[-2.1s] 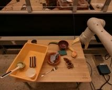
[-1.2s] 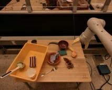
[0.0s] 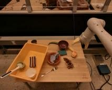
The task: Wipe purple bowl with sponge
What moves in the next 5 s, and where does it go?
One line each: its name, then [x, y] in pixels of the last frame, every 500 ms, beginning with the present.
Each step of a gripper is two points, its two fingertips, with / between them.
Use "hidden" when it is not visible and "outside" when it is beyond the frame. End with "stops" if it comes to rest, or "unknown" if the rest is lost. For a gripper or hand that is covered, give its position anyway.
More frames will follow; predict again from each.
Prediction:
robot's right gripper: [83, 48]/[72, 45] [84, 48]/[72, 45] [81, 50]/[70, 44] [80, 50]/[70, 44] [72, 52]/[62, 45] [68, 57]/[60, 49] [68, 59]/[61, 51] [68, 59]/[61, 51] [68, 59]/[61, 50] [67, 59]/[61, 50] [68, 59]/[63, 50]

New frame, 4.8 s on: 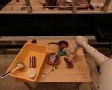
green sponge: [62, 53] [62, 53] [62, 53] [62, 53] [62, 53] [62, 53] [62, 53] [63, 53] [64, 53] [68, 50] [71, 47]
robot's right gripper: [68, 60]/[63, 51] [66, 59]/[61, 50] [66, 59]/[61, 49] [66, 58]/[62, 49] [66, 57]/[62, 49] [66, 57]/[62, 49] [66, 57]/[62, 48] [64, 55]/[63, 51] [65, 53]/[65, 53] [70, 49]/[69, 49] [74, 47]/[74, 46]

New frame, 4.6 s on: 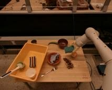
green sponge: [69, 49] [71, 47] [73, 44] [69, 44] [64, 43] [64, 42] [68, 39] [65, 38] [64, 39] [63, 39] [62, 40]
robot's right gripper: [71, 48]/[71, 47] [75, 47]/[75, 46] [75, 44]/[75, 43] [67, 43]/[67, 43] [66, 42]/[65, 41] [66, 42]/[66, 41] [70, 39]/[70, 39] [68, 39]/[68, 38] [67, 39]/[67, 39] [66, 40]/[66, 39] [63, 40]/[64, 39]

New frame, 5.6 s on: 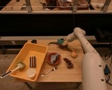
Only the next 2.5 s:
green sponge: [60, 42] [64, 42] [64, 40] [64, 39] [61, 40] [60, 40]
robot's right gripper: [63, 42]/[63, 41] [66, 43]/[67, 42] [66, 41]/[67, 40] [66, 40]/[66, 39] [65, 40]/[65, 39] [63, 40]/[63, 39]

